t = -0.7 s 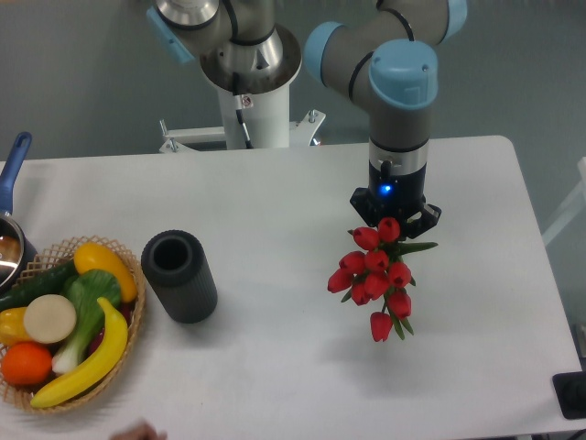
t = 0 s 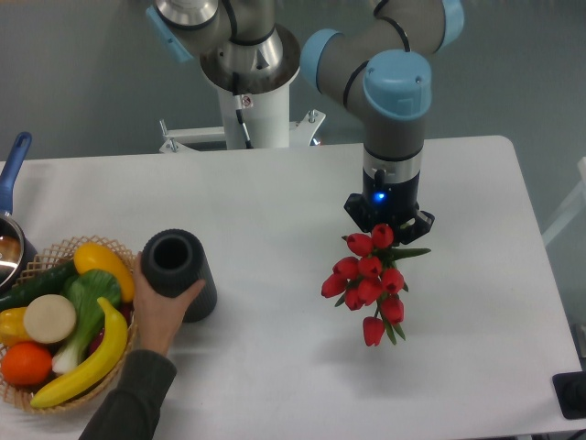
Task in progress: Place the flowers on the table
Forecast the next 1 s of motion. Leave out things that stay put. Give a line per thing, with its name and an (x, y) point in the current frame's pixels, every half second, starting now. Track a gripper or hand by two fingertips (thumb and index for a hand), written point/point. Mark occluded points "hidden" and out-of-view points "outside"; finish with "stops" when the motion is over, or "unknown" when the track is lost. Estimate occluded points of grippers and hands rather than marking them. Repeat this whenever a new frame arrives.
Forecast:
red tulip bouquet: (372, 280) (354, 297) (336, 315)
dark gray cylindrical vase: (179, 276) (179, 334) (177, 358)
human hand: (202, 283)/(139, 255) (200, 360)/(130, 325) outside
gripper: (389, 251)/(385, 250) (372, 267)/(368, 265) (353, 287)/(347, 285)

